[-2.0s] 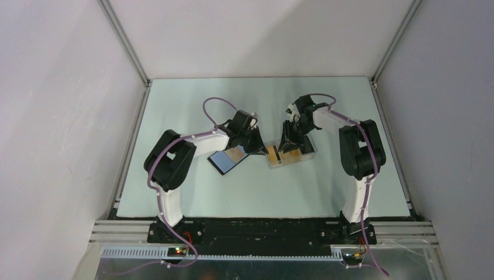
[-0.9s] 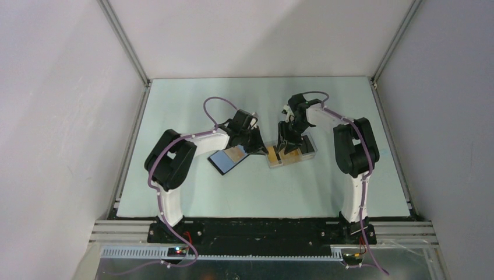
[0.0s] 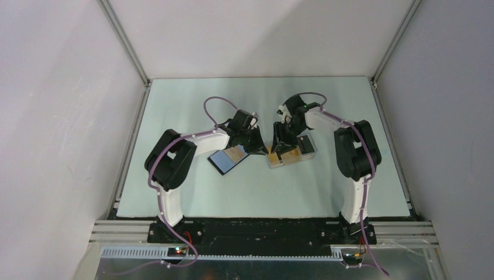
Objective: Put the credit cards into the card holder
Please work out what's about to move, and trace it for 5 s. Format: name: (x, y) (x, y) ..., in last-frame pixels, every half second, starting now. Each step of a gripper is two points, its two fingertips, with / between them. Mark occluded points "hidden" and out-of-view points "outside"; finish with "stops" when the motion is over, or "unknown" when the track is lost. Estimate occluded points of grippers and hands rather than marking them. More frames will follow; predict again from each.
robot's right gripper: (272, 152)/(279, 154) (275, 147)/(282, 148) (272, 151)/(283, 150) (283, 148)/(288, 147) (284, 152)/(288, 152) (278, 151)/(282, 151) (274, 154)/(274, 154) (274, 151)/(276, 151) (279, 150)/(283, 151) (279, 152)/(282, 153) (278, 154)/(281, 154)

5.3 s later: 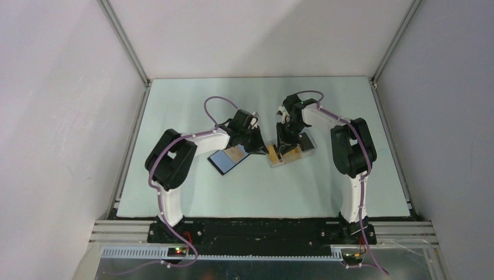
gold credit card with black stripe: (275, 154) (275, 154) (274, 153) (273, 152) (273, 153) (276, 153) (276, 153) (276, 153) (277, 152) (281, 149) (284, 147)
robot's left gripper: (268, 153)/(268, 153) (268, 153)/(268, 153) (268, 153)/(268, 153) (268, 153)/(268, 153) (268, 153)/(268, 153) (268, 153)/(268, 153) (268, 153)/(268, 153) (268, 153)/(268, 153) (268, 153)/(268, 153) (262, 153)/(268, 152) (264, 137)/(275, 136)
robot's right gripper: (278, 154)/(281, 154) (277, 154)/(281, 154) (276, 153)/(280, 153) (272, 152)/(278, 152) (267, 152)/(272, 153) (269, 153)/(274, 153) (275, 153)/(277, 153) (272, 153)/(274, 153) (276, 149)/(276, 149) (283, 143)/(283, 143) (286, 145)/(286, 145)

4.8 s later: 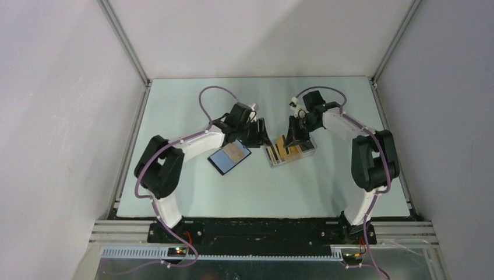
robot's left gripper: (261, 146)/(271, 145) (266, 134)/(276, 133) (266, 136)/(276, 135) (265, 138)/(275, 136) (263, 145)/(273, 143) (262, 151)/(271, 149) (263, 153)/(268, 152) stops
robot's right gripper: (285, 146)/(285, 146) (288, 144)/(288, 144) (290, 137)/(303, 137) (292, 141)/(300, 142) (294, 148)/(299, 148) (293, 148)/(297, 149) (294, 146)/(301, 146) (291, 149)/(295, 150) (282, 145)/(293, 146) (276, 148)/(290, 147) (277, 149)/(291, 146)

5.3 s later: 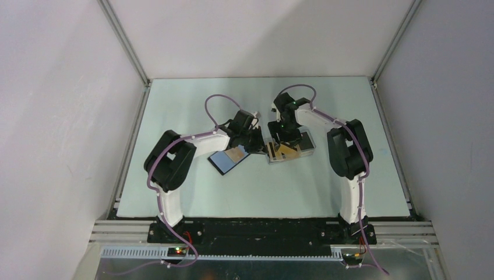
gold credit card with black stripe: (286, 149) (287, 150) (287, 149) (288, 149) (291, 148) (292, 147) (292, 147) (293, 146) (290, 137) (269, 126) (234, 139)
robot's left gripper: (267, 152)/(267, 152) (267, 153)/(268, 152) (267, 153)/(268, 153) (268, 152)/(268, 152) (268, 152)/(268, 152) (268, 152)/(268, 151) (268, 152)/(268, 152) (268, 152)/(268, 152) (261, 144)/(272, 142) (224, 140)/(232, 134) (209, 167)/(215, 161)
robot's right gripper: (277, 150)/(291, 147) (275, 149)/(288, 147) (277, 149)/(285, 147) (281, 144)/(291, 142) (283, 142)/(289, 140) (289, 139)/(295, 137) (294, 146)/(297, 145) (297, 146)/(297, 146) (293, 133)/(293, 133) (273, 121)/(273, 121) (229, 140)/(229, 140)

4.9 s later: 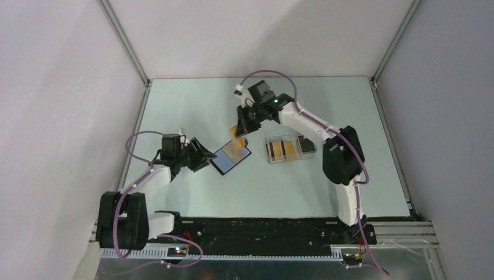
gold credit card with black stripe: (238, 136) (226, 146) (228, 149) (236, 147) (240, 146) (242, 145) (245, 145) (248, 144) (246, 143) (243, 147) (248, 146)
open card holder with blue sleeves: (229, 156) (229, 156) (231, 156) (236, 156) (239, 155) (241, 155) stops
robot's left gripper: (209, 162)/(216, 156) (211, 165)/(216, 160) (213, 161)/(216, 159) (214, 158)/(216, 157) (214, 157)/(217, 156) (221, 155)/(224, 153) (233, 149)/(233, 149) (233, 154)/(233, 154) stops
robot's right gripper: (237, 136)/(237, 136) (221, 146)/(221, 146) (228, 148)/(228, 148) (233, 143)/(233, 143) (241, 140)/(241, 140) (243, 143)/(243, 143) (242, 143)/(242, 143) (246, 141)/(246, 141) (246, 141)/(246, 141) (240, 144)/(240, 144) (247, 144)/(247, 144)

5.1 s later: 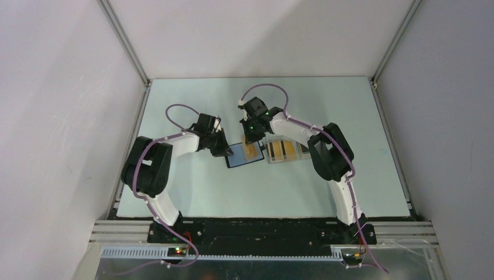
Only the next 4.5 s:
gold credit card with black stripe: (249, 146) (253, 145) (251, 145) (249, 146) (247, 148) (246, 148) (243, 151) (241, 152) stops
robot's left gripper: (233, 154)/(233, 154) (233, 154)/(233, 154) (233, 154)/(233, 154) (233, 154)/(233, 154) (232, 154)/(232, 154) (231, 154)/(231, 154) (228, 156)/(228, 156) (227, 157)/(227, 157) (221, 161)/(221, 161) (221, 161)/(221, 161)
robot's right gripper: (248, 143)/(248, 143) (253, 143)/(253, 143) (250, 142)/(250, 142) (247, 144)/(247, 144) (245, 146)/(245, 146) (244, 147)/(244, 147) (243, 149)/(243, 149) (239, 150)/(239, 150) (236, 151)/(236, 151) (235, 152)/(235, 152)

